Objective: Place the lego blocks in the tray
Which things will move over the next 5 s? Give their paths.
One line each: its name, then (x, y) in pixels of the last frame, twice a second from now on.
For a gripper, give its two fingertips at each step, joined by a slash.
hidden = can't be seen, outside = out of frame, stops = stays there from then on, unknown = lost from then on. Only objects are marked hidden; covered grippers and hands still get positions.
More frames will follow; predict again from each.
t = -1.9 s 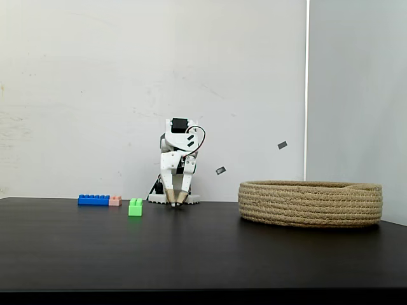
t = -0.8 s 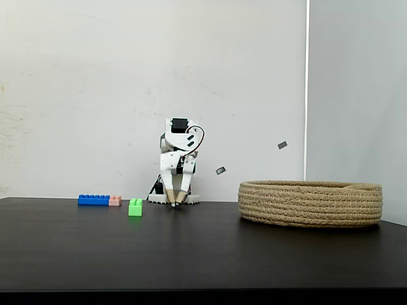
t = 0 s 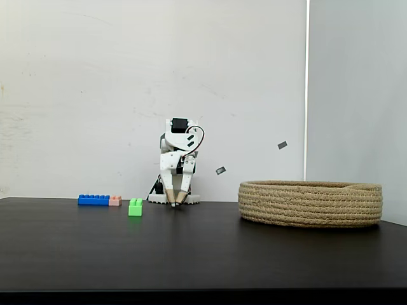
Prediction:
green lego block: (135, 207) (135, 207) (135, 207) (135, 207) (135, 207) (135, 207) (135, 207) (154, 178) (172, 149) (182, 132) hidden
gripper: (175, 202)/(175, 202) (177, 202)/(177, 202) (173, 190)/(177, 190) (153, 173)/(178, 174) (131, 178)/(156, 180) (123, 194)/(148, 195) (121, 206)/(146, 207) (129, 210)/(145, 211) (135, 189)/(141, 189) (234, 133)/(240, 132) (282, 154)/(299, 150)

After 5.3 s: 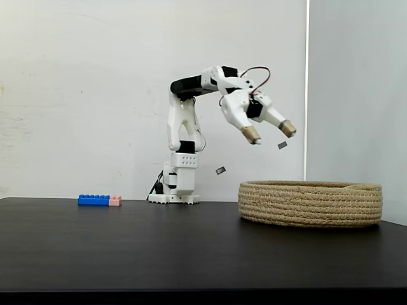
gripper: (255, 147)/(279, 142) (137, 166)/(161, 166) (112, 177)/(133, 180) (101, 190)/(121, 194) (103, 195)/(121, 198) (105, 201)/(117, 203) (107, 205)/(119, 207) (110, 207)/(122, 209) (112, 202)/(124, 203) (114, 202)/(125, 204) (117, 204)/(125, 205)

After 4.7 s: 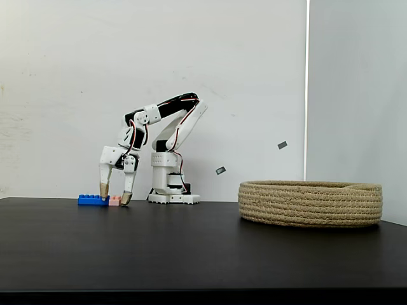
pink lego block: (115, 201) (111, 200) (120, 196) (182, 137) hidden hidden hidden hidden hidden hidden hidden
gripper: (115, 203)/(126, 205) (117, 205)/(123, 206) (117, 195)/(122, 195) (208, 133)/(214, 132) (272, 152)/(294, 146) (166, 148)/(195, 142) (90, 171)/(96, 168) (95, 183)/(95, 184) (97, 184)/(96, 185) (97, 192)/(95, 194) (99, 198)/(97, 199)

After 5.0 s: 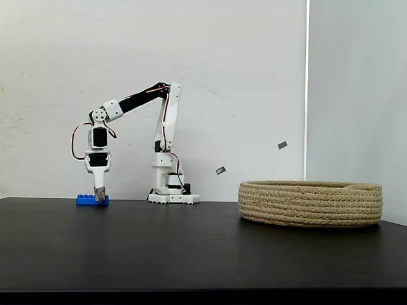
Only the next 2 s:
long blue lego block: (92, 200) (92, 200) (88, 166) (233, 139) (275, 186)
gripper: (99, 198)/(97, 199) (96, 200)/(95, 201) (93, 169)/(95, 168) (229, 148)/(235, 147) (255, 157)/(275, 150)

